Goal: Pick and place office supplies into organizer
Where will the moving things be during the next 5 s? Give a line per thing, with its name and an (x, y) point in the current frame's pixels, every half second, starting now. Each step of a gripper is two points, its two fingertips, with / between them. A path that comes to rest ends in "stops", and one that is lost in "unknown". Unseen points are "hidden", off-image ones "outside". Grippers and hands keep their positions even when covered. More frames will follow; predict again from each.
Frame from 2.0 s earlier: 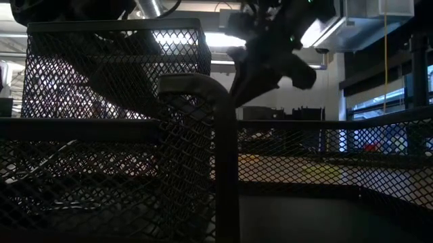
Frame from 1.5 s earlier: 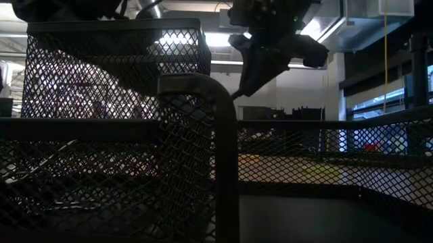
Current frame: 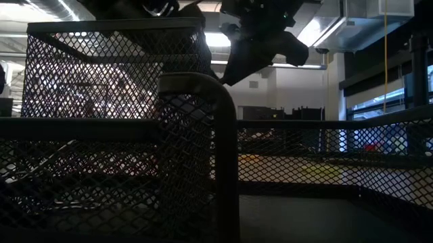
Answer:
black marker: (204, 90) (205, 87) (206, 84) (209, 73) (186, 27) hidden (135, 3) (135, 63) (124, 76) stops
left gripper: (195, 99)/(218, 80) (198, 95)/(215, 81) (200, 91)/(211, 82) (204, 78)/(213, 73) (176, 28)/(186, 22) outside (154, 17)/(170, 15) (149, 78)/(162, 72) (136, 90)/(145, 88) stops
right gripper: (223, 82)/(229, 85) (226, 83)/(234, 87) (229, 83)/(238, 90) (239, 75)/(252, 78) (256, 65)/(262, 66) (268, 75)/(271, 77) (270, 71)/(272, 74) (271, 64)/(273, 68) stops

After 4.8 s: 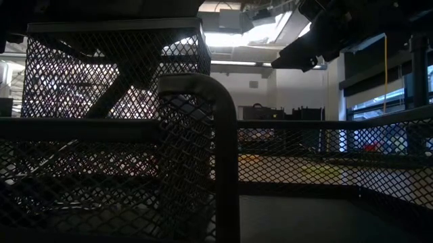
black marker: (127, 77) (127, 77) (126, 77) (141, 75) (140, 98) (116, 116) stops
left gripper: (139, 88)/(147, 86) (139, 88)/(147, 86) (138, 88)/(147, 86) (138, 88)/(148, 86) (135, 71)/(149, 71) (135, 44)/(152, 45) (142, 73)/(168, 72) (147, 99)/(176, 95) (153, 123)/(184, 117) (155, 139)/(183, 133) (157, 152)/(183, 147)
right gripper: (271, 64)/(273, 68) (271, 64)/(273, 68) (271, 64)/(273, 68) (271, 64)/(273, 68) (271, 64)/(273, 68) (271, 65)/(273, 68) (274, 71)/(277, 74) (277, 76)/(280, 80) (279, 80)/(282, 84) stops

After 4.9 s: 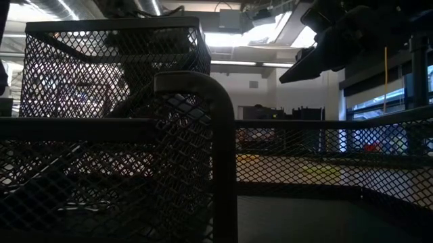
left gripper: (156, 152)/(183, 147) (166, 153)/(187, 148) (168, 153)/(187, 149) (160, 156)/(179, 153) (145, 160)/(165, 158) (142, 162)/(160, 161) (145, 164)/(161, 163) (147, 165)/(161, 163) stops

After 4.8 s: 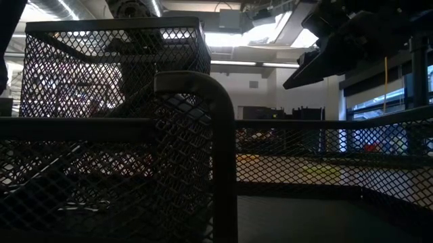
left gripper: (150, 165)/(161, 163) (150, 165)/(161, 163) (150, 165)/(161, 163) (161, 165)/(171, 163) (182, 165)/(191, 163) (182, 165)/(192, 163) (183, 165)/(192, 163) (183, 165)/(192, 163) (182, 164)/(193, 163) (181, 162)/(196, 161) (181, 152)/(199, 149)
right gripper: (283, 85)/(286, 89) (283, 85)/(286, 89) (286, 90)/(290, 94) (285, 89)/(288, 93) (277, 106)/(281, 110) (266, 153)/(274, 157) (261, 162)/(267, 167) (259, 163)/(264, 167) stops

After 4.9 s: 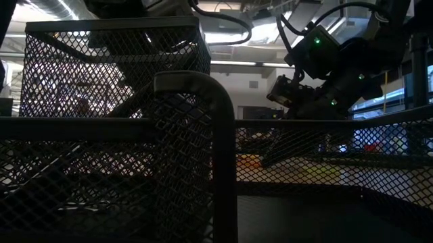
orange pencil: (227, 163) (227, 163) (227, 163) (227, 163) (227, 163) (227, 163) (225, 156) (214, 119) (207, 97) hidden hidden
left gripper: (181, 158)/(199, 155) (179, 128)/(202, 126) (181, 140)/(203, 138) (178, 155)/(200, 153) (179, 163)/(196, 162) (183, 165)/(191, 163) (182, 156)/(189, 154) (177, 112)/(184, 108) (175, 85)/(181, 81) outside outside
right gripper: (259, 163)/(264, 167) (259, 163)/(264, 167) (259, 163)/(264, 167) (259, 163)/(264, 167) (259, 163)/(264, 167) (259, 163)/(264, 167) (263, 163)/(269, 167) (279, 162)/(284, 167) (288, 162)/(294, 167) (288, 162)/(293, 167) (285, 160)/(290, 164)

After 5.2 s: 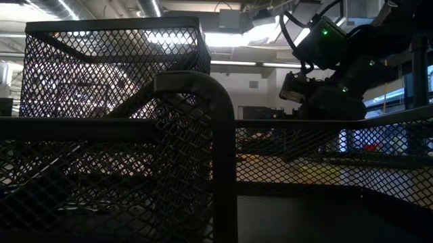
black marker: (116, 116) (116, 116) (119, 115) (128, 116) (137, 116) stops
orange pencil: hidden (150, 31) (146, 30) (147, 44) (149, 57) (153, 57) (144, 68) (103, 81) stops
black mesh desk organizer: (204, 148) (204, 148) (204, 148) (210, 148) (215, 147) stops
left gripper: outside (116, 4)/(126, 0) outside outside (130, 31)/(141, 16) (132, 15)/(153, 12) outside (95, 8)/(97, 5) outside outside (129, 54)/(139, 53)
right gripper: (282, 157)/(286, 161) (282, 157)/(286, 161) (277, 155)/(283, 158) (277, 155)/(283, 158) (277, 155)/(283, 158) (277, 155)/(283, 158) (277, 155)/(283, 158) (277, 155)/(283, 158) (272, 149)/(278, 153) (252, 130)/(257, 134) (252, 136)/(257, 140)

